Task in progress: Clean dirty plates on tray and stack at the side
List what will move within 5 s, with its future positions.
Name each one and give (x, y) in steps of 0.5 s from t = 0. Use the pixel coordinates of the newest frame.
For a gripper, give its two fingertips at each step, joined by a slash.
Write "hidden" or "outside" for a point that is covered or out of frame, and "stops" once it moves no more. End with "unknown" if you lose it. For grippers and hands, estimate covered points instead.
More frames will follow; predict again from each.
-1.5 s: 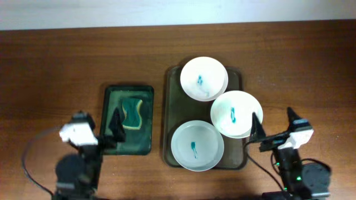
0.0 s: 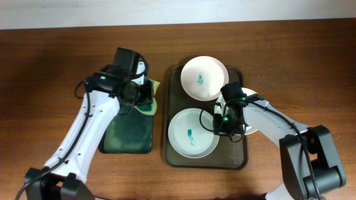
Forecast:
green and yellow sponge: (147, 98) (191, 130) (188, 133) (170, 126) (172, 123) (179, 119) (170, 118) (153, 118) (135, 118) (131, 118) (131, 118)
pale grey plate: (194, 133) (194, 132) (190, 129) (174, 118) (173, 116) (174, 113) (182, 108) (197, 101) (212, 94) (219, 86) (224, 79)
cream white plate: (239, 111) (240, 111) (241, 108) (227, 107) (229, 104) stops
pinkish white plate: (204, 78) (204, 78) (204, 78) (194, 73) (192, 72) (194, 70) stops
large dark tray: (205, 118) (205, 118) (205, 118) (188, 112) (185, 111) stops
small green water basin: (127, 119) (127, 119) (127, 119) (120, 117) stops
robot's left gripper: (145, 96)/(145, 96) (194, 124)/(194, 124) (190, 128)/(190, 128) (167, 119)/(167, 119) (174, 119)/(174, 119) (174, 108)/(174, 108) (160, 106)/(160, 106) (125, 113)/(130, 112) (113, 94)/(138, 90) stops
robot's right gripper: (217, 133)/(217, 133) (218, 132)/(218, 132) (213, 126)/(213, 126) (208, 119)/(209, 119) (195, 117)/(196, 117) (196, 117)/(197, 117) (197, 117)/(197, 117) (201, 116)/(201, 116) (228, 93)/(228, 93) (260, 76)/(260, 76) (245, 75)/(245, 75)

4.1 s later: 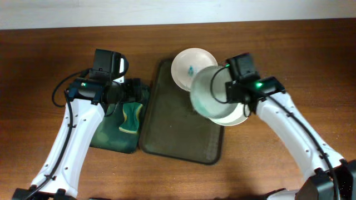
pale grey plate: (215, 92) (220, 85) (225, 78) (239, 75) (259, 79) (275, 97) stops
cream white plate: (228, 103) (228, 103) (228, 103) (228, 103) (228, 103) (228, 103) (229, 100) (237, 96) (243, 94) stops
pinkish white plate: (195, 69) (195, 69) (195, 69) (195, 69) (195, 69) (195, 69) (194, 69) (200, 67) (205, 66) stops
large dark tray: (185, 111) (185, 111) (185, 111) (185, 111) (185, 111) (185, 111) (187, 110) (197, 108) (202, 106) stops
small green water basin: (119, 116) (119, 116) (119, 116) (119, 116) (119, 116) (119, 116) (119, 116) (119, 116) (120, 116) (123, 113) (125, 111)
robot's left gripper: (113, 94)/(138, 90) (112, 95)/(139, 91) (112, 96)/(139, 92) (112, 97)/(139, 93) (111, 98)/(140, 94) (111, 99)/(140, 95) (111, 100)/(139, 96) (111, 100)/(139, 96) (146, 116)/(146, 116) (147, 106)/(147, 106) (146, 106)/(154, 106)
robot's right gripper: (238, 90)/(238, 90) (254, 74)/(254, 74) (244, 76)/(244, 76) (239, 79)/(239, 79) (314, 97)/(314, 97) (287, 98)/(297, 107) (221, 148)/(224, 148) (241, 140)/(249, 141) (237, 124)/(249, 125) (237, 126)/(249, 126) (236, 134)/(249, 136)

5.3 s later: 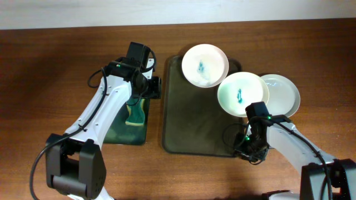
green and yellow sponge: (136, 112) (136, 112) (136, 112) (134, 113) (133, 114) (131, 118) (188, 104) (206, 121) (209, 119) (176, 113) (128, 119)
cream white plate: (243, 94) (243, 90) (243, 90) (231, 102) (219, 113) (209, 123) (210, 121) (207, 116) stops
robot's left gripper: (144, 92)/(159, 92) (143, 92)/(160, 92) (141, 90)/(161, 89) (127, 84)/(148, 82) (133, 110)/(136, 110) (131, 111)/(131, 111) (191, 102)/(191, 102) (190, 109)/(190, 109) (217, 115)/(217, 115) (185, 103)/(185, 103) (124, 112)/(131, 111)
robot's right gripper: (234, 155)/(242, 158) (246, 145)/(251, 146) (264, 90)/(272, 93) (242, 120)/(242, 120) (235, 113)/(242, 114) (236, 115)/(242, 116) (231, 117)/(231, 118) (227, 120)/(228, 120) stops

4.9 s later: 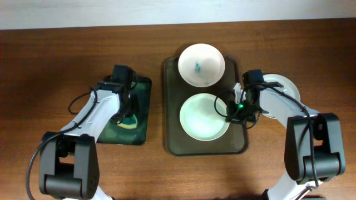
cream white plate: (205, 117) (210, 106) (214, 96) (216, 92) (247, 88) (269, 88) (272, 91) (275, 95) stops
pinkish white plate: (201, 65) (201, 65) (201, 65) (201, 65) (201, 65) (204, 77) (208, 96) (212, 115) stops
robot's left gripper: (126, 111)/(126, 111) (112, 99)/(139, 93) (112, 99)/(139, 94) (112, 99)/(139, 94) (112, 99)/(139, 94) (112, 99)/(139, 94) (112, 99)/(139, 94) (112, 99)/(139, 94) (126, 108)/(133, 107) (129, 115)/(133, 114) (125, 115)/(135, 114)
robot's right gripper: (227, 120)/(227, 120) (250, 91)/(250, 91) (234, 93)/(234, 93) (235, 93)/(235, 93) (242, 91)/(242, 91) (280, 98)/(290, 106) (221, 70)/(227, 70) (235, 121)/(235, 121) (233, 101)/(240, 101) (233, 101)/(241, 102) (248, 103)/(258, 105)

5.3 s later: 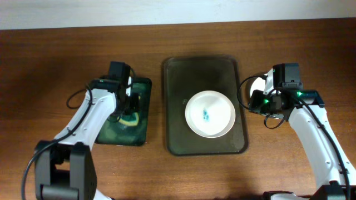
green and yellow sponge: (129, 116) (165, 90) (213, 116) (209, 103) (197, 108) (141, 96) (126, 106) (125, 116) stops
pinkish white plate: (210, 114) (210, 114) (210, 112) (211, 109) (208, 111) (207, 112) (208, 107) (209, 101) (209, 98) (209, 98) (212, 101)
robot's left gripper: (129, 113)/(129, 113) (160, 88)/(160, 88) (215, 110)/(215, 110) (206, 100)/(206, 100) (202, 110)/(202, 110) (157, 85)/(157, 85) (111, 109)/(132, 106) (96, 92)/(127, 87) stops
robot's right gripper: (248, 104)/(258, 106) (235, 111)/(242, 112) (231, 115)/(231, 115) (232, 115)/(232, 115) (229, 115)/(229, 115) (229, 115)/(229, 115) (229, 113)/(229, 113) (235, 100)/(235, 100) (227, 96)/(227, 96) stops

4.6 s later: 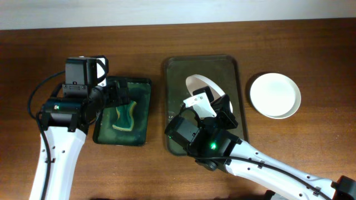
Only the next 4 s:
pinkish white plate: (209, 98) (213, 101) (213, 118) stops
robot's left gripper: (96, 92)/(127, 88) (96, 92)/(127, 88) (96, 92)/(127, 88) (96, 92)/(127, 88) (96, 92)/(127, 88) (96, 92)/(127, 88) (89, 104)/(121, 99) (85, 127)/(115, 122) (89, 130)/(118, 125)
robot's right gripper: (227, 96)/(227, 96) (226, 98)/(226, 98) (228, 113)/(239, 114) (247, 96)/(279, 95) (259, 118)/(288, 120) (254, 119)/(282, 121) stops

